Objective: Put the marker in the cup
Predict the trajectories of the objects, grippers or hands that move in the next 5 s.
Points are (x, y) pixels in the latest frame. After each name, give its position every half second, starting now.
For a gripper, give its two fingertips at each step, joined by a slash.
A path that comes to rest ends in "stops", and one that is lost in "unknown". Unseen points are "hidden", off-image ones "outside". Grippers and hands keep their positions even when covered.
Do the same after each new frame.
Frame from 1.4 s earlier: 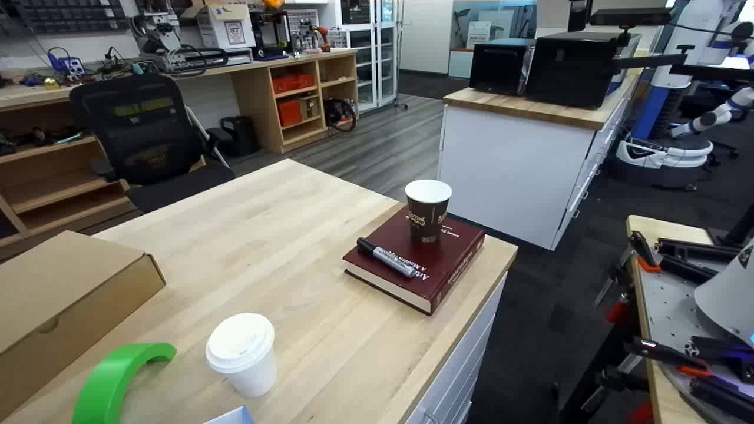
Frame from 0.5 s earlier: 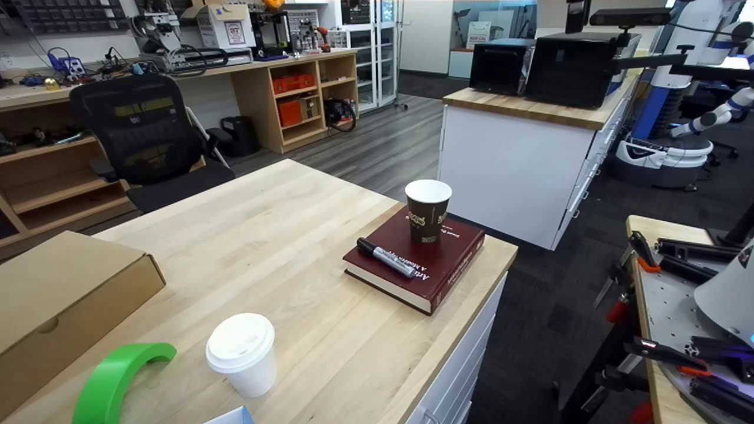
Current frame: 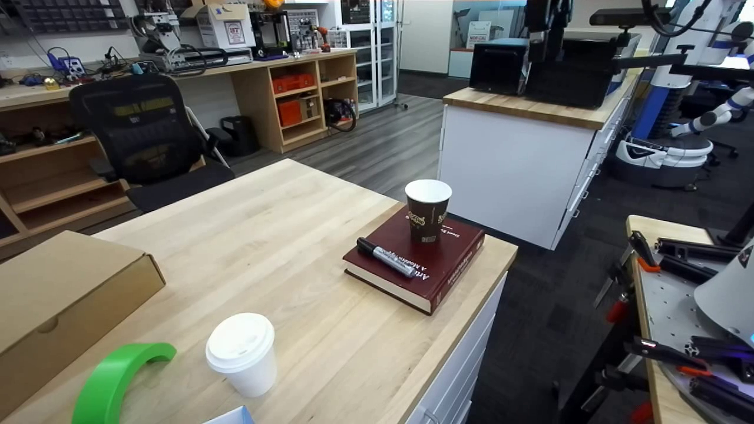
gripper: (552, 54)/(537, 60) (525, 87)/(506, 99) (484, 121)/(452, 134) (470, 136)/(438, 150) (469, 146)/(436, 161) (456, 178)/(425, 197) (445, 204)/(414, 227) (426, 222)/(396, 247) (411, 234)/(376, 257) (410, 242)/(375, 264) (413, 250)/(379, 272)

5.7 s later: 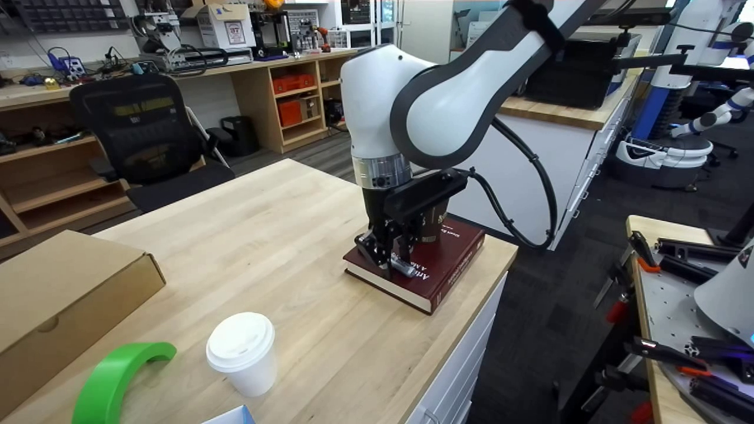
gray marker with black cap: (386, 257) (383, 245) (381, 233) (399, 200) (417, 168) (436, 140) (458, 137) (472, 137) (469, 145) (465, 152) (460, 161)
gripper: (405, 264)/(388, 275) (398, 264)/(390, 270) (396, 243)/(387, 248) (397, 212)/(388, 217) (423, 177)/(416, 182) (456, 145)/(451, 150) (479, 138)/(475, 143) (493, 135)/(491, 140) (499, 129)/(497, 134) (488, 143)/(486, 148) (478, 155)/(476, 160)

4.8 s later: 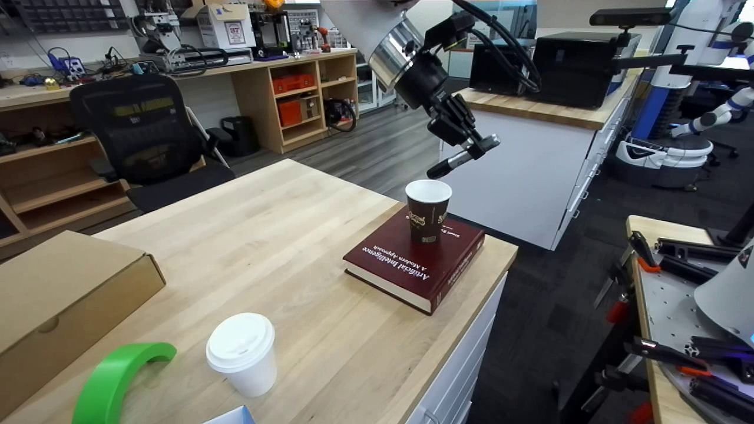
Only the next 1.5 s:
gray marker with black cap: (463, 157) (454, 173) (440, 201) (428, 211)
gripper: (482, 151)/(480, 156) (474, 162)/(472, 167) (466, 164)/(462, 176) (453, 145)/(444, 163)

